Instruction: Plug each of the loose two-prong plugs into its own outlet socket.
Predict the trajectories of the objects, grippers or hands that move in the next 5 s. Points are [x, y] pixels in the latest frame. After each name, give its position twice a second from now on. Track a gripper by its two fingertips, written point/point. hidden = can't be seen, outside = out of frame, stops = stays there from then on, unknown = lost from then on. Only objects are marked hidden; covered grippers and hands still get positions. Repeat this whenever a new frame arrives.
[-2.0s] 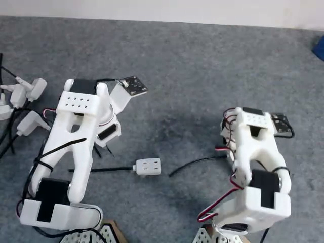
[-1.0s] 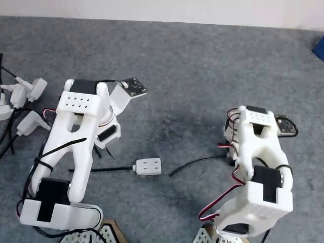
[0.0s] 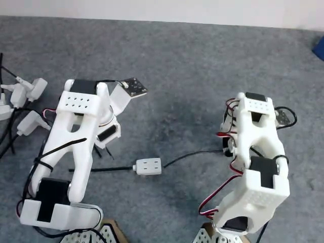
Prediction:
white two-prong plug with black cord: [230, 153] hidden hidden hidden hidden hidden [144, 161] [142, 162] [136, 166] hidden hidden
left gripper: [101, 157]/[114, 159] [101, 157]/[114, 159] [97, 154]/[114, 157] [80, 134]/[115, 143] [71, 122]/[116, 134] [76, 121]/[120, 136] [80, 120]/[125, 138] [80, 119]/[126, 139] [88, 122]/[131, 148] [90, 123]/[133, 147] [92, 125]/[134, 146]
right gripper: [231, 156]/[235, 148] [211, 140]/[217, 135] [190, 131]/[198, 127] [168, 149]/[175, 143] [151, 161]/[158, 154] [142, 160]/[149, 153] [135, 157]/[142, 151] [134, 158]/[141, 152] [133, 164]/[141, 157] [155, 159]/[162, 153] [176, 154]/[184, 149]

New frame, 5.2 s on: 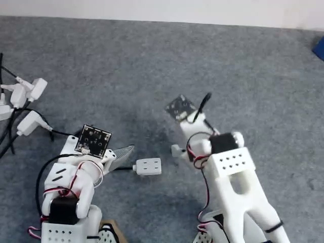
white two-prong plug with black cord: hidden hidden hidden [185, 159] [186, 159] [187, 160] [178, 161] [167, 155] [156, 161] [151, 166] hidden
left gripper: [92, 125]/[134, 145] [92, 125]/[134, 145] [92, 125]/[134, 145] [92, 125]/[134, 145] [92, 125]/[134, 145] [92, 125]/[134, 145] [92, 125]/[134, 145] [78, 121]/[122, 138] [85, 126]/[130, 147] [97, 132]/[142, 154] [104, 132]/[146, 152]
right gripper: [184, 152]/[193, 148] [179, 162]/[187, 157] [177, 164]/[185, 159] [179, 159]/[187, 153] [180, 159]/[188, 154] [181, 159]/[190, 154] [172, 159]/[180, 154] [160, 153]/[168, 147] [148, 160]/[155, 153] [144, 165]/[151, 158] [145, 163]/[153, 156]

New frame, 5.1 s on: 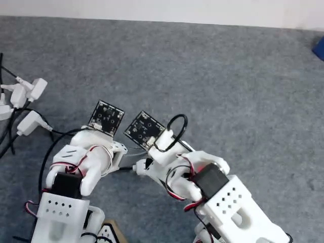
white two-prong plug with black cord: hidden hidden [157, 150] [157, 152] [157, 154] [151, 158] [154, 163] stops
left gripper: [105, 133]/[147, 151] [84, 129]/[127, 139] [70, 128]/[115, 134] [70, 127]/[114, 133] [70, 127]/[114, 133] [70, 127]/[114, 133] [70, 127]/[114, 133] [67, 129]/[113, 135] [63, 132]/[112, 137] [76, 135]/[116, 146] [99, 138]/[124, 160]
right gripper: [146, 163]/[153, 156] [153, 156]/[160, 149] [150, 153]/[158, 148] [151, 156]/[159, 150] [151, 157]/[159, 152] [146, 162]/[153, 156] [150, 167]/[157, 160] [165, 153]/[178, 146] [180, 139]/[199, 132] [200, 141]/[221, 136] [224, 154]/[244, 153]

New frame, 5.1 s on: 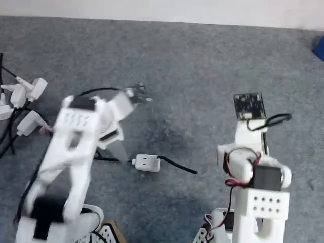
white outlet socket with black cord: [147, 163] [147, 163] [147, 164] [123, 139] [77, 105] [63, 115] [64, 118] stops
white two-prong plug with black cord: [154, 160] [154, 160] [154, 162] [134, 135] [92, 100] [76, 111] [79, 117] stops
left gripper: [104, 139]/[125, 163] [140, 148]/[141, 179] [138, 153]/[138, 183] [114, 130]/[117, 150] [66, 97]/[76, 115] [45, 106]/[60, 125] [54, 117]/[76, 135] [76, 136]/[101, 151] [91, 150]/[117, 163] stops
right gripper: [229, 157]/[249, 156] [233, 161]/[253, 161] [232, 163]/[252, 163] [231, 164]/[251, 164] [231, 166]/[251, 166] [231, 166]/[251, 166] [229, 163]/[248, 163] [225, 161]/[242, 160] [222, 165]/[236, 163] stops

